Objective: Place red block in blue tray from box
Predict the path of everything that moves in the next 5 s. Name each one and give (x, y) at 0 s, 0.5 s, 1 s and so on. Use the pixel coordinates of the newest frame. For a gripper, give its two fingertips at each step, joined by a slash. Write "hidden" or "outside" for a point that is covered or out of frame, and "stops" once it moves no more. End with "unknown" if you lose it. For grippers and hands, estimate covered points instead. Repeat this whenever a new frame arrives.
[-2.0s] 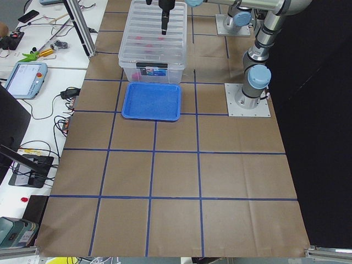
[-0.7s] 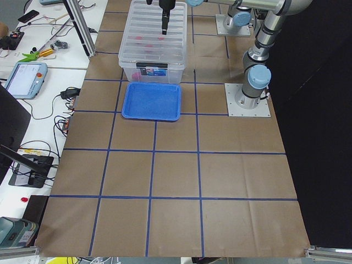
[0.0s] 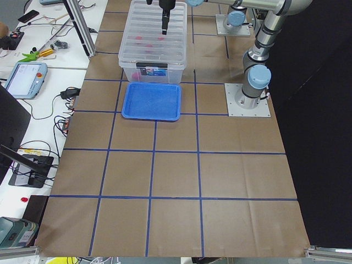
clear plastic box lid: (155, 32) (155, 31) (155, 30) (155, 28) (156, 26) (156, 20) (157, 14) (157, 10) stops
robot's left gripper: (164, 35)/(166, 24) (164, 35)/(166, 24) (164, 35)/(166, 24) (164, 35)/(166, 24) (164, 35)/(166, 25) (165, 35)/(166, 25) (164, 36)/(167, 26) (160, 41)/(171, 33) (160, 41)/(175, 38) (153, 49)/(168, 48) (148, 62)/(162, 62)
robot's right gripper: outside outside (167, 4)/outside (166, 6)/outside (165, 3)/outside outside outside outside outside outside outside

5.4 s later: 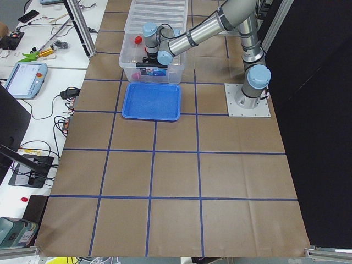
red block: hidden hidden (157, 51) (156, 58) (157, 74) (158, 84) (159, 94) (159, 102) stops
clear plastic box lid: (157, 10) (157, 10) (157, 10) (157, 10) (157, 10) (157, 10) (157, 10) (157, 11) (157, 14) (156, 17) (156, 21)
robot's left gripper: (150, 70)/(163, 70) (154, 71)/(160, 71) (154, 59)/(159, 59) (154, 57)/(160, 57) (156, 82)/(162, 82) (157, 98)/(163, 98) (157, 102)/(163, 102) (153, 95)/(168, 95) (158, 76)/(173, 74) (166, 62)/(182, 58) (166, 51)/(180, 44)

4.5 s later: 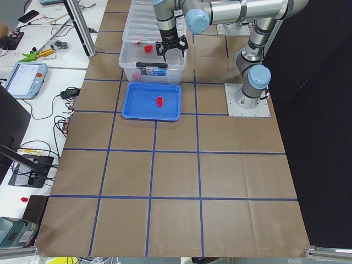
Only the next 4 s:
clear plastic box lid: (156, 17) (156, 21) (156, 25) (155, 28) (155, 30) stops
robot's left gripper: (166, 61)/(182, 57) (166, 50)/(180, 43) (165, 40)/(172, 30) (166, 38)/(169, 27) stops
robot's right gripper: outside outside outside (167, 2)/outside (166, 3)/outside outside outside outside outside

